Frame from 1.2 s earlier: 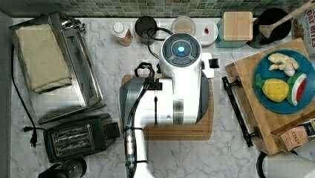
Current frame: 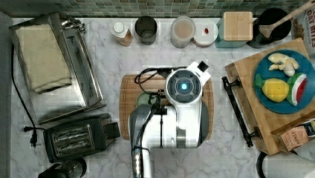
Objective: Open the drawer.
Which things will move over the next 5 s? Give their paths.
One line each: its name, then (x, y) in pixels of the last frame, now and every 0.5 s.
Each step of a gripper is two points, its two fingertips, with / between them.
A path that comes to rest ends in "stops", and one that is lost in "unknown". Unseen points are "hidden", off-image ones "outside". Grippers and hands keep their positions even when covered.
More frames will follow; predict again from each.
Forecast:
wooden drawer with black handle: (268, 98) (268, 98) (268, 98) (268, 98) (268, 98) (268, 98) (268, 98) (267, 99) (261, 101) (253, 104) (243, 108)
gripper: (193, 94)/(170, 95) (205, 96)/(183, 102) (231, 97)/(209, 104) (233, 103)/(211, 109) (235, 102)/(215, 108) (241, 104)/(221, 110) (239, 103)/(219, 108) (239, 105)/(219, 110) (238, 106)/(218, 110) (230, 109)/(210, 111) (211, 116)/(191, 118)

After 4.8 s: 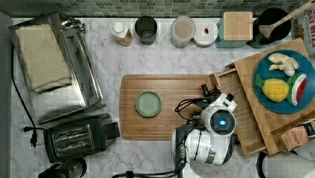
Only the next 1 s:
wooden drawer with black handle: (249, 106) (233, 112) (225, 116)
gripper: (218, 113)/(199, 115) (201, 119)/(182, 121) (193, 121)/(174, 121)

